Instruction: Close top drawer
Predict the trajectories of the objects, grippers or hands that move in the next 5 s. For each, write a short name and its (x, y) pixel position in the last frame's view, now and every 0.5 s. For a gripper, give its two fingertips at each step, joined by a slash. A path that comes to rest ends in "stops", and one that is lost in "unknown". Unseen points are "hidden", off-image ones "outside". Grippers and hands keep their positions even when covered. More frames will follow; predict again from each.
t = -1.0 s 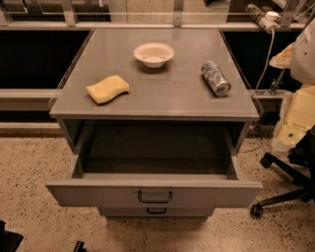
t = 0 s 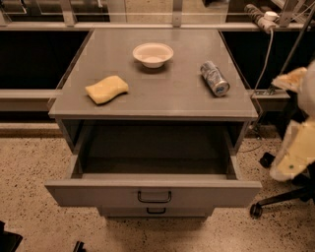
gray drawer with black handle: (154, 165) (154, 165) (154, 165) (154, 165) (154, 165) (154, 164) (154, 161) (154, 156) (154, 152) stops
robot gripper with yellow fingers: (273, 82)/(278, 176) (260, 132)/(248, 213) (249, 161)/(236, 216) (239, 179)/(232, 203) (234, 190)/(233, 195) (228, 194)/(227, 197) (223, 191)/(222, 194) (219, 175)/(218, 179) (216, 157)/(215, 161) (214, 155)/(213, 159) (212, 158)/(210, 162)

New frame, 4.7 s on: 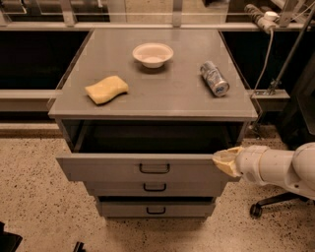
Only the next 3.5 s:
gray drawer with black handle: (154, 152) (154, 151) (154, 151) (155, 148) (155, 145) stops
robot gripper with yellow fingers: (214, 155)/(212, 158) (211, 160)/(209, 164) (208, 166)/(205, 170) (208, 161)/(205, 165) (205, 152)/(203, 156) (204, 146)/(201, 150) (215, 143)/(212, 148) (226, 141)/(223, 145)

